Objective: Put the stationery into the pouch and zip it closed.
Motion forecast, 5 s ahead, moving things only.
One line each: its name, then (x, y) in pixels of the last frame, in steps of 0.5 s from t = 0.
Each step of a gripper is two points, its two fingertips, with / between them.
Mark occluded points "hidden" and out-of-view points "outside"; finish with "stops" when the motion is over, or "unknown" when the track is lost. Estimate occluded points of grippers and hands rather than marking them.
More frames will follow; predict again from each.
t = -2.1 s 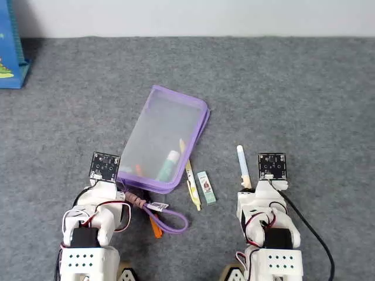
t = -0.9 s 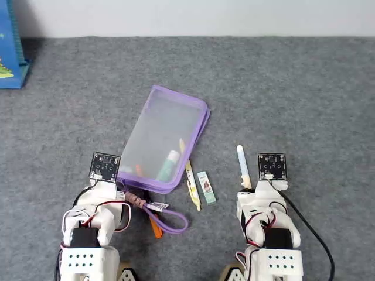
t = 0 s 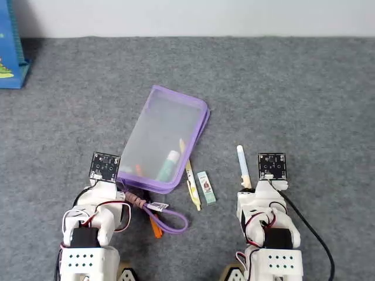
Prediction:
purple mesh zipper pouch: (163, 139) (163, 139) (163, 139) (163, 139) (163, 139) (163, 139) (166, 140) (176, 139) (187, 138) (199, 136) (200, 137)
right gripper: (253, 190)/(258, 190) (253, 190)/(258, 190) (247, 185)/(260, 184) (216, 193)/(239, 182) (177, 206)/(197, 191) (165, 212)/(175, 204) (188, 200)/(193, 196) (205, 195)/(218, 187) (220, 192)/(241, 179) (234, 189)/(264, 171) (208, 199)/(231, 184)

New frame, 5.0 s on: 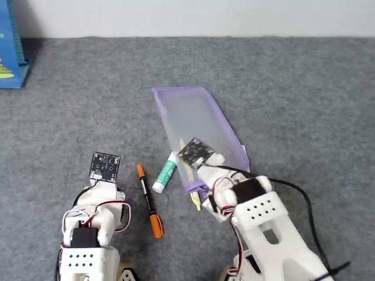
purple mesh zipper pouch: (200, 137) (200, 137) (197, 135) (198, 133) (201, 131) (203, 130) (206, 135) (208, 144) (207, 147) stops
left gripper: (113, 188)/(118, 189) (113, 188)/(118, 189) (113, 188)/(118, 189) (113, 188)/(118, 189) (112, 185)/(117, 186) (106, 169)/(111, 170) (114, 158)/(126, 160) (148, 161)/(177, 171) (172, 168)/(212, 187) (168, 167)/(209, 188) (166, 166)/(206, 188)
right gripper: (208, 199)/(231, 184) (206, 200)/(224, 187) (209, 197)/(219, 191) (210, 193)/(216, 189) (209, 189)/(217, 184) (207, 186)/(216, 180) (207, 181)/(219, 176) (211, 180)/(223, 174) (212, 184)/(224, 177) stops

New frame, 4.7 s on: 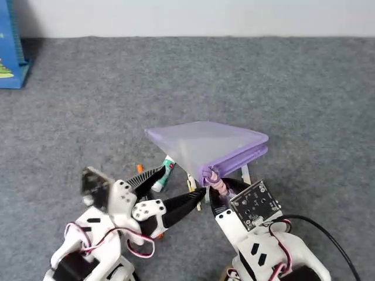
left gripper: (165, 166)/(206, 188) (166, 166)/(206, 188) (164, 165)/(204, 187) (163, 166)/(203, 188) (170, 170)/(204, 195) (169, 170)/(200, 190) (171, 171)/(199, 189) (171, 172)/(197, 190) (167, 169)/(184, 180) (162, 166)/(170, 171) (159, 163)/(163, 165)
right gripper: (210, 184)/(222, 178) (210, 184)/(222, 178) (208, 192)/(220, 185) (205, 198)/(218, 191) (205, 200)/(216, 192) (205, 200)/(217, 193) (205, 201)/(217, 194) (209, 202)/(220, 195) (224, 198)/(234, 192) (238, 194)/(249, 189) (261, 184)/(271, 181)

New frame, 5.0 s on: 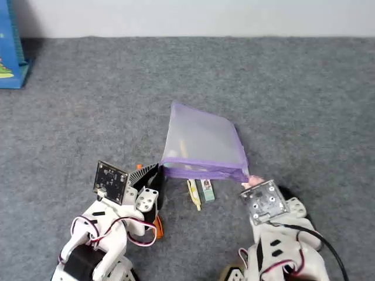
purple mesh zipper pouch: (204, 144) (206, 145) (220, 148) (214, 147) (209, 146) (203, 145) (202, 148) (201, 152) (182, 143) (152, 129) (149, 138)
left gripper: (159, 163)/(163, 165) (159, 164)/(164, 166) (154, 164)/(158, 166) (160, 170)/(172, 177) (166, 175)/(186, 189) (172, 181)/(200, 200) (166, 177)/(194, 192) (165, 176)/(182, 185) (143, 162)/(150, 169) (109, 142)/(117, 150) (108, 147)/(116, 155)
right gripper: (261, 184)/(271, 181) (271, 184)/(281, 182) (291, 188)/(302, 187) (274, 180)/(286, 178) (257, 172)/(270, 169) (241, 164)/(254, 160) (241, 170)/(254, 165) (242, 175)/(255, 170) (253, 179)/(283, 174) (263, 181)/(309, 179) (255, 183)/(294, 179)

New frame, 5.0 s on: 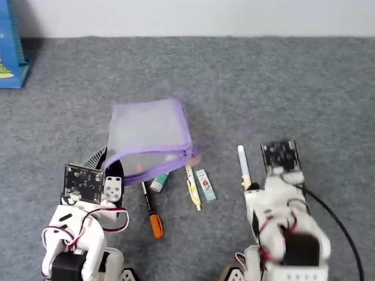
purple mesh zipper pouch: (149, 138) (151, 145) (154, 139) (154, 139) (154, 139) (154, 139) (154, 138) (153, 136) (154, 128) (155, 131) (150, 135)
cream pen with light blue cap: (247, 182) (247, 182) (247, 182) (247, 182) (249, 182) (250, 180) (245, 165) (214, 136) (179, 115) (160, 118) (146, 133)
left gripper: (108, 147)/(116, 155) (111, 153)/(118, 155) (114, 145)/(121, 146) (114, 144)/(121, 145) (114, 144)/(121, 146) (114, 144)/(120, 146) (113, 144)/(120, 145) (113, 142)/(120, 143) (115, 132)/(122, 133) (117, 132)/(123, 133) (112, 133)/(118, 134)
right gripper: (255, 183)/(294, 179) (249, 177)/(281, 172) (246, 173)/(270, 169) (242, 159)/(263, 156) (242, 158)/(256, 156) (243, 154)/(251, 153) (238, 135)/(248, 133) (205, 110)/(220, 105) (175, 98)/(191, 89) (159, 100)/(174, 90) (182, 115)/(205, 102)

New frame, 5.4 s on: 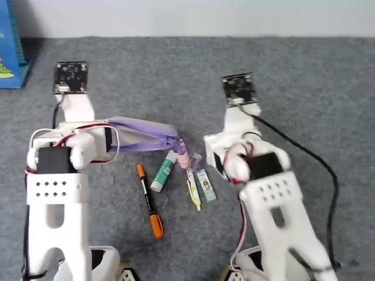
purple mesh zipper pouch: (139, 134) (126, 132) (126, 132) (126, 132) (126, 132) (126, 132) (126, 132) (127, 130) (127, 133) (105, 126) (105, 127)
cream pen with light blue cap: (130, 131) (114, 128) (114, 128) (114, 128) (114, 129) (114, 129) (114, 129) (115, 129) (114, 129) (98, 130) (98, 131)
small mint-green eraser box: (206, 186) (206, 186) (206, 188) (202, 167) (198, 146) (161, 134) (125, 121) (125, 114) (109, 129) (98, 132) (98, 133)
left gripper: (98, 133)/(105, 133) (86, 134)/(92, 133) (86, 134)/(92, 133) (86, 134)/(92, 134) (86, 135)/(92, 134) (86, 135)/(92, 134) (86, 135)/(92, 134) (86, 135)/(93, 135) (86, 136)/(92, 135) (66, 136)/(73, 135) (66, 138)/(73, 136)
right gripper: (212, 146)/(240, 139) (204, 173)/(224, 166) (199, 179)/(210, 174) (193, 159)/(206, 153) (186, 139)/(202, 132) (150, 128)/(164, 119) (113, 118)/(126, 107) (115, 109)/(127, 99) (143, 118)/(168, 100) (184, 150)/(211, 141) (180, 173)/(200, 162)

